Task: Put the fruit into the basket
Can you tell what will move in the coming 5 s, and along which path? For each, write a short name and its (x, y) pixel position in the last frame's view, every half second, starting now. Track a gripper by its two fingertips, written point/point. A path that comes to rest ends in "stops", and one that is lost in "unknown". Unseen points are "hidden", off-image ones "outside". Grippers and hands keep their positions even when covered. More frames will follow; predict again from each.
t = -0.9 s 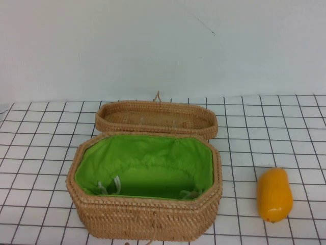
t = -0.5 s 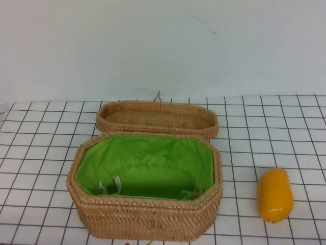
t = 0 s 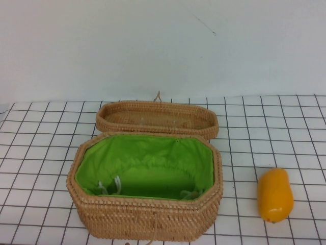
orange papaya fruit: (275, 195) (275, 195) (275, 195) (275, 195) (275, 195) (275, 195) (275, 195) (275, 195) (275, 195) (277, 196) (281, 198)
robot's right gripper: outside outside outside outside outside outside (283, 136)/(283, 136) (272, 163)/(295, 163) (278, 163)/(316, 168) (271, 179)/(307, 183) (276, 186)/(304, 187)

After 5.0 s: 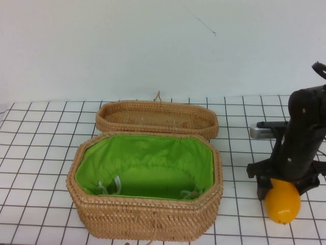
orange papaya fruit: (281, 198) (233, 101) (179, 146) (154, 185) (151, 194) (150, 196) stops
robot's right gripper: (276, 186)/(304, 187) (230, 97)/(252, 90) (161, 140)/(171, 118) (171, 166)/(186, 143) (185, 125)/(189, 119) (258, 45)/(259, 44) (289, 144)/(289, 144) (299, 128)/(299, 127) outside outside outside

